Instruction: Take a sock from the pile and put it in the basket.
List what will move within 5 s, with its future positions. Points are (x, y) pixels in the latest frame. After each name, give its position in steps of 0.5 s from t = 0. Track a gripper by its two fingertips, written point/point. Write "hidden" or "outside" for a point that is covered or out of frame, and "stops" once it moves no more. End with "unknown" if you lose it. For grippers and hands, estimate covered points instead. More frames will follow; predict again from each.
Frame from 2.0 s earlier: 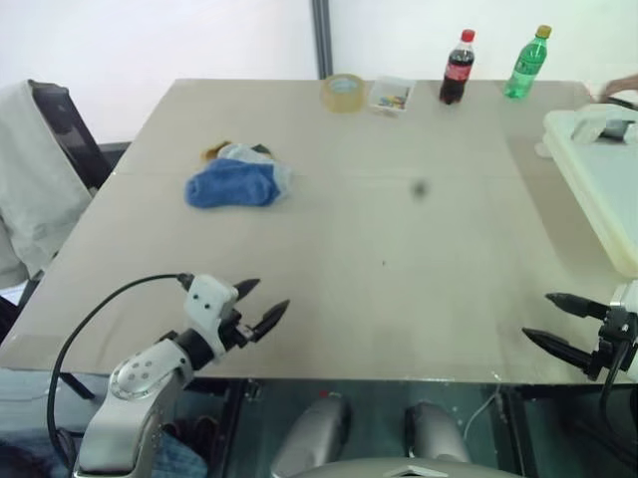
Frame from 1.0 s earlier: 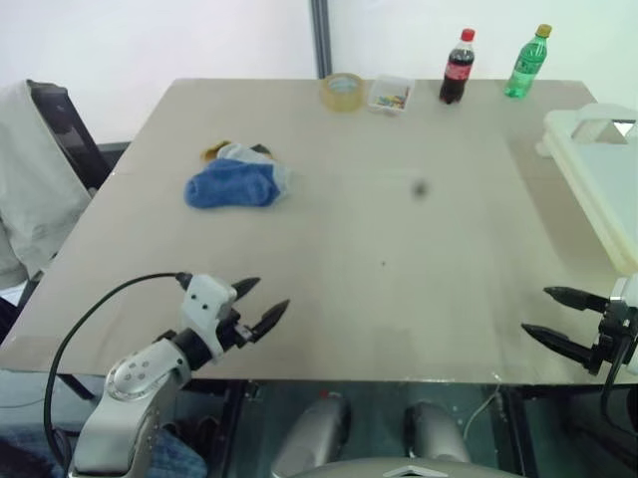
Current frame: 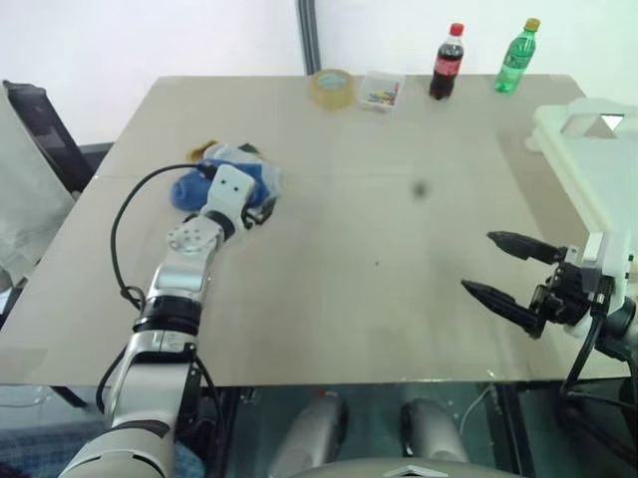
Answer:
blue sock: (220, 186) (220, 186) (220, 186) (220, 186) (220, 187) (232, 196) (299, 226) (356, 228) (359, 227) (358, 227) (352, 228)
left gripper: (247, 187)/(276, 197) (246, 188)/(269, 196) (247, 190)/(264, 196) (244, 186)/(269, 194) (242, 186)/(266, 192) (261, 197)/(267, 199) (337, 235)/(343, 239) (391, 239)/(398, 243) (365, 229)/(380, 235) (331, 225)/(352, 235) (316, 218)/(339, 234)
right gripper: (486, 234)/(461, 281) (489, 237)/(463, 282) (490, 238)/(465, 283) (492, 240)/(466, 286) (495, 247)/(469, 290) (497, 249)/(471, 293) (500, 248)/(474, 291) (500, 244)/(471, 286) (475, 237)/(447, 273) (440, 233)/(415, 253) (411, 244)/(399, 254)

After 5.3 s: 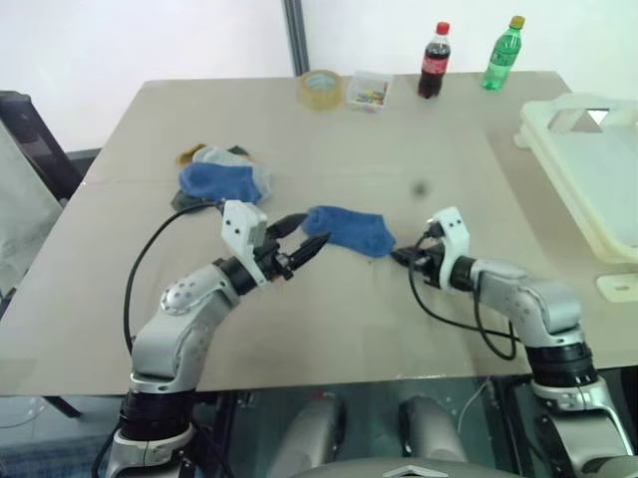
blue sock: (349, 229) (349, 229) (347, 229) (348, 236) (372, 266) (391, 282) stops
blue sock: (219, 184) (219, 184) (218, 185) (217, 186) (217, 186) (222, 184) (225, 183) (225, 183) (224, 183) (240, 185) (285, 193)
left gripper: (307, 214)/(331, 233) (308, 222)/(332, 242) (307, 225)/(331, 244) (306, 229)/(330, 248) (309, 239)/(331, 259) (309, 247)/(330, 266) (279, 219)/(304, 234) (250, 193)/(276, 203) (245, 192)/(259, 197) (258, 192)/(268, 195) (287, 183)/(303, 189)
right gripper: (394, 250)/(390, 254) (387, 255)/(383, 258) (381, 248)/(377, 252) (385, 252)/(382, 256) (419, 270)/(415, 275) (451, 276)/(442, 287) (481, 237)/(466, 262) (485, 210)/(468, 243) (476, 208)/(459, 242) (474, 207)/(457, 238) (472, 208)/(454, 235)

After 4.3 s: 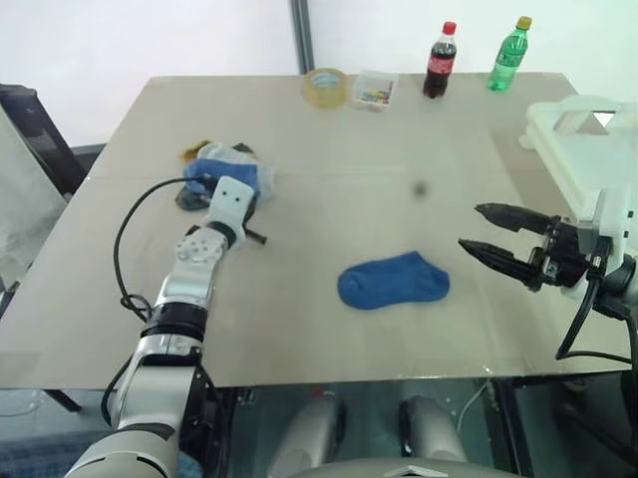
blue sock: (394, 282) (392, 281) (391, 281) (390, 281) (388, 280) (380, 279) stops
blue sock: (222, 182) (267, 190) (311, 197) (347, 203) (346, 202) (347, 203) (349, 206) stops
left gripper: (247, 195)/(254, 197) (275, 187)/(289, 191) (303, 178)/(323, 185) (318, 175)/(343, 183) (288, 191)/(312, 197) (297, 199)/(319, 206) (306, 209)/(310, 212) (312, 205)/(316, 208) (318, 201)/(323, 204) (311, 211)/(317, 215) (313, 222)/(319, 225)
right gripper: (475, 207)/(459, 240) (472, 208)/(455, 236) (470, 209)/(452, 232) (451, 211)/(434, 227) (379, 216)/(374, 219) (380, 208)/(377, 213) (391, 209)/(388, 214) (388, 211)/(385, 216) (386, 213)/(383, 218) stops

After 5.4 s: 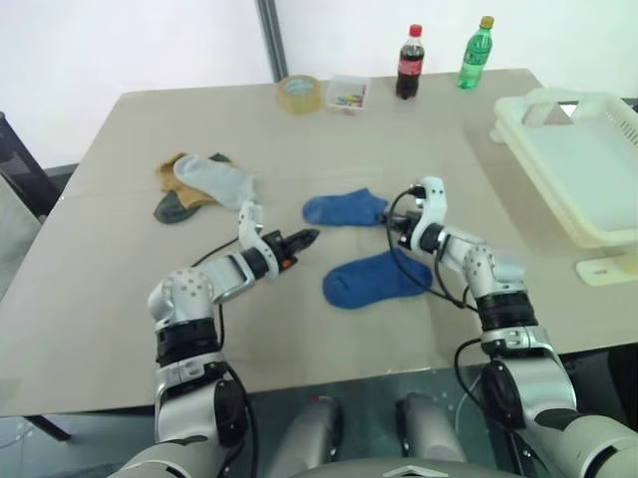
blue sock: (346, 209) (347, 209) (348, 209) (348, 209) (348, 209) (344, 208) (344, 208) (350, 217) (360, 232) (376, 252) (385, 267)
left gripper: (315, 230)/(320, 232) (314, 210)/(319, 213) (315, 193)/(320, 196) (306, 183)/(312, 185) (316, 186)/(322, 190) (304, 195)/(309, 198) (302, 201)/(307, 204) (302, 209)/(307, 212) (303, 220)/(308, 223) (314, 247)/(319, 250) (325, 266)/(330, 269)
right gripper: (382, 215)/(379, 219) (382, 216)/(379, 221) (382, 218)/(379, 223) (381, 218)/(378, 223) (378, 217)/(375, 222) (376, 216)/(373, 220) (375, 216)/(372, 220) (387, 225)/(384, 229) (406, 240)/(402, 244) (427, 255)/(424, 259) (437, 266)/(434, 270)

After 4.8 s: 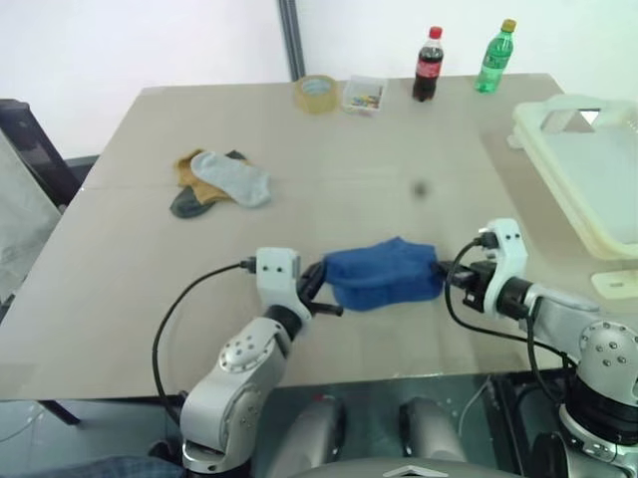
blue sock: (384, 263) (388, 273) (389, 280) (390, 281) (394, 282) (395, 283) stops
left gripper: (322, 262)/(327, 265) (329, 272)/(334, 275) (332, 279)/(337, 282) (333, 279)/(338, 282) (335, 281)/(340, 284) (337, 280)/(342, 283) (339, 280)/(344, 283) (341, 279)/(346, 282) (308, 270)/(334, 272) (336, 279)/(347, 283) (360, 271)/(366, 275)
right gripper: (436, 263)/(433, 267) (439, 270)/(436, 274) (439, 273)/(436, 277) (439, 273)/(436, 278) (445, 274)/(441, 279) (453, 261)/(443, 269) (461, 249)/(445, 260) (430, 252)/(411, 268) (406, 267)/(391, 285) stops

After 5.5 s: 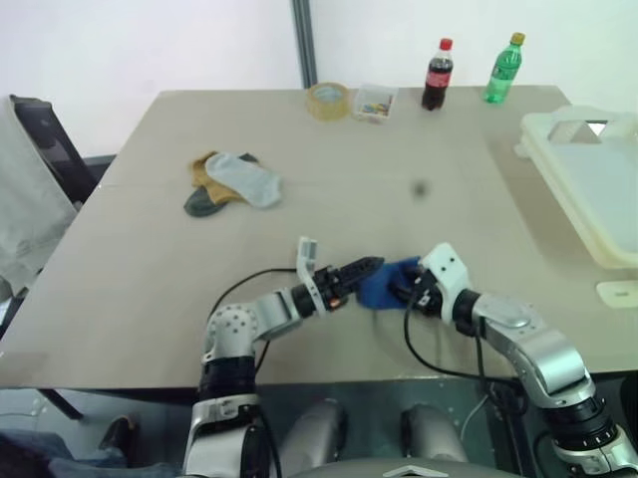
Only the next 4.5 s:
blue sock: (402, 284) (409, 278) (412, 273) (414, 271) (417, 272) (416, 271) (415, 271) (413, 272) (413, 274) (421, 274)
blue sock: (402, 282) (409, 276) (412, 271) (414, 269) (417, 270) (416, 269) (415, 268) (413, 269) (413, 272) (421, 272)
left gripper: (380, 258)/(385, 261) (383, 259)/(387, 264) (393, 246)/(397, 251) (402, 232)/(406, 235) (407, 233)/(411, 236) (409, 234)/(413, 237) (411, 235)/(415, 238) (410, 239)/(416, 242) (394, 255)/(405, 266) (369, 255)/(389, 282)
right gripper: (404, 269)/(389, 287) (404, 263)/(391, 281) (403, 259)/(392, 277) (416, 263)/(404, 280) (446, 266)/(430, 283) (431, 264)/(420, 276) (416, 262)/(411, 269) (415, 266)/(412, 271) (419, 271)/(416, 276) (431, 273)/(428, 278)

